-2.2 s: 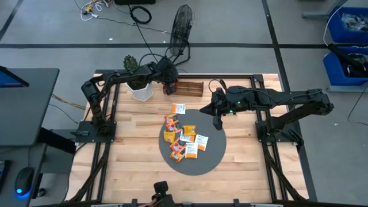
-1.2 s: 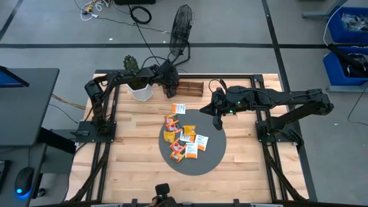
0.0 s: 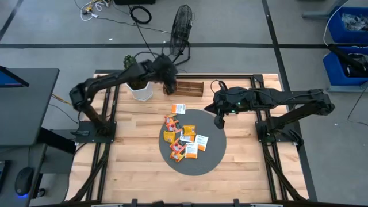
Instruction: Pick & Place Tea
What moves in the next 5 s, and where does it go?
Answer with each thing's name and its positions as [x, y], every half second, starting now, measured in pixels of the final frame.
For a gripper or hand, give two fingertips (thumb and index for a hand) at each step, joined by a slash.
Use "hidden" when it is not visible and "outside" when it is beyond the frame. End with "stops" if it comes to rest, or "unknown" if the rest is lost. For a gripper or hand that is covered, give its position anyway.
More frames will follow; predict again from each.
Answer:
yellow tea packet: [189, 130] [189, 130] [189, 130] [189, 130] [189, 130] [189, 131] [191, 126] [194, 121] [196, 117] stops
robot's left gripper: [174, 78]/[177, 83] [177, 105]/[178, 109] [173, 111]/[174, 117] [172, 112]/[174, 117] [172, 112]/[174, 117] [172, 112]/[174, 117] [172, 112]/[174, 117] [184, 110]/[182, 116] [190, 108]/[188, 115] [189, 110]/[187, 116] [192, 110]/[190, 117]
robot's right gripper: [205, 109]/[205, 108] [206, 111]/[206, 110] [205, 123]/[205, 122] [197, 131]/[198, 124] [192, 134]/[193, 126] [192, 134]/[192, 129] [192, 130]/[192, 130] [200, 122]/[200, 122] [200, 121]/[200, 121] [199, 119]/[199, 119] [199, 118]/[199, 118]

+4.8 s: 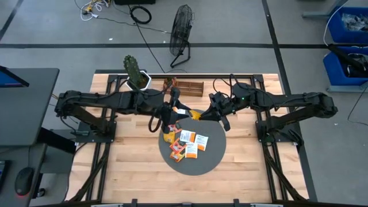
yellow tea packet: [195, 115] [195, 116] [195, 116] [191, 108] hidden hidden [185, 82] stops
human hand: outside outside outside outside outside outside [168, 205]/[172, 197] [167, 204]/[171, 195] [167, 203]/[171, 191] [167, 202]/[170, 187] [167, 202]/[168, 185]
robot's left gripper: [191, 109]/[189, 116] [192, 112]/[191, 115] [190, 111]/[190, 111] [185, 98]/[185, 98] [186, 84]/[186, 84] [185, 85]/[185, 85] [182, 80]/[182, 80] [182, 82]/[182, 82] [181, 81]/[181, 81] [182, 78]/[183, 82] [179, 72]/[180, 79]
robot's right gripper: [199, 118]/[199, 118] [199, 119]/[199, 118] [200, 121]/[199, 118] [207, 121]/[206, 117] stops

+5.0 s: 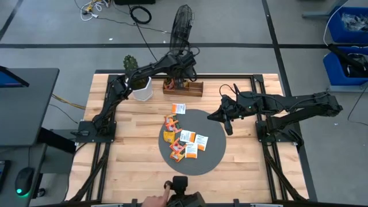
robot's left gripper: [179, 72]/[180, 79] [182, 81]/[183, 86] [174, 101]/[176, 104] [167, 120]/[171, 123] [163, 131]/[166, 134] [160, 134]/[164, 136] [162, 135]/[166, 136] [159, 136]/[169, 137] [164, 136]/[173, 137] [163, 137]/[171, 138] [166, 138]/[169, 139]

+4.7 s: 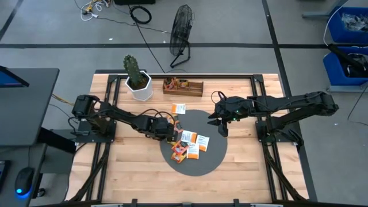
yellow tea packet: [172, 139] [175, 133] [178, 128] [181, 124] [182, 125] [182, 128] [185, 132] [186, 132] [186, 132] [188, 130] [197, 121]
robot's left gripper: [165, 138]/[172, 139] [168, 139]/[168, 139] [176, 129]/[177, 129] [181, 123]/[181, 124] [180, 124]/[180, 125] [180, 126]/[180, 127] [184, 132]/[184, 132] [184, 131]/[184, 131] [184, 131]/[184, 131] [185, 130]/[184, 130] [184, 123]/[183, 124]
robot's right gripper: [208, 123]/[208, 118] [208, 123]/[208, 118] [204, 121]/[203, 115] [199, 121]/[197, 114] [191, 121]/[190, 114] [192, 122]/[190, 115] [187, 127]/[185, 120] [189, 129]/[186, 123] [188, 127]/[188, 126] [189, 125]/[189, 125] [202, 115]/[202, 115]

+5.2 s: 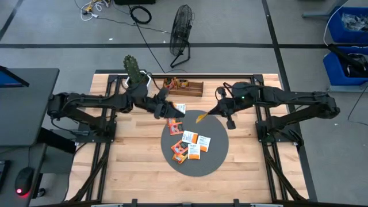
yellow tea packet: [202, 118] [201, 120] [197, 113] [197, 110] [197, 110] [199, 106] [203, 100] [206, 95] [197, 87] [191, 86] [189, 86]
robot's left gripper: [185, 115]/[184, 116] [186, 99]/[186, 104] [195, 100]/[197, 109] [197, 103]/[198, 110] [195, 107]/[195, 109] [195, 104]/[196, 104] [204, 90]/[204, 90] [206, 92]/[206, 92] [196, 86]/[196, 86] [189, 82]/[189, 82] [189, 83]/[189, 83]
robot's right gripper: [208, 114]/[208, 114] [208, 117]/[208, 117] [202, 110]/[202, 110] [200, 109]/[200, 109] [199, 108]/[199, 108] [210, 109]/[210, 106] [224, 104]/[224, 101] [222, 109]/[223, 106] [218, 108]/[218, 104] [205, 108]/[206, 105] [201, 101]/[202, 98]

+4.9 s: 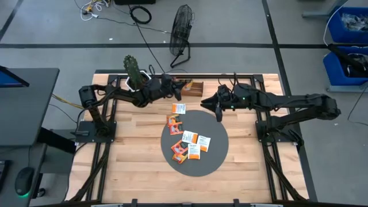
yellow tea packet: [188, 85] [191, 88] [192, 89] [192, 89] [194, 90] [199, 96] [202, 101] [201, 101] [201, 103] [199, 100] [192, 88]
robot's left gripper: [187, 83]/[187, 83] [188, 82]/[188, 82] [190, 85]/[190, 85] [190, 85]/[190, 85] [190, 82]/[190, 83] [196, 94]/[196, 97] [198, 91]/[198, 97] [198, 96]/[198, 102] [198, 99]/[198, 101] [197, 96]/[197, 96] [188, 86]/[188, 86]
robot's right gripper: [201, 104]/[202, 101] [202, 95]/[203, 90] [194, 96]/[194, 90] [194, 94]/[194, 94] [196, 96]/[196, 96] [205, 104]/[205, 104] [205, 105]/[205, 105] [204, 105]/[204, 105] [204, 107]/[204, 107] [206, 110]/[205, 106] [210, 110]/[209, 105]

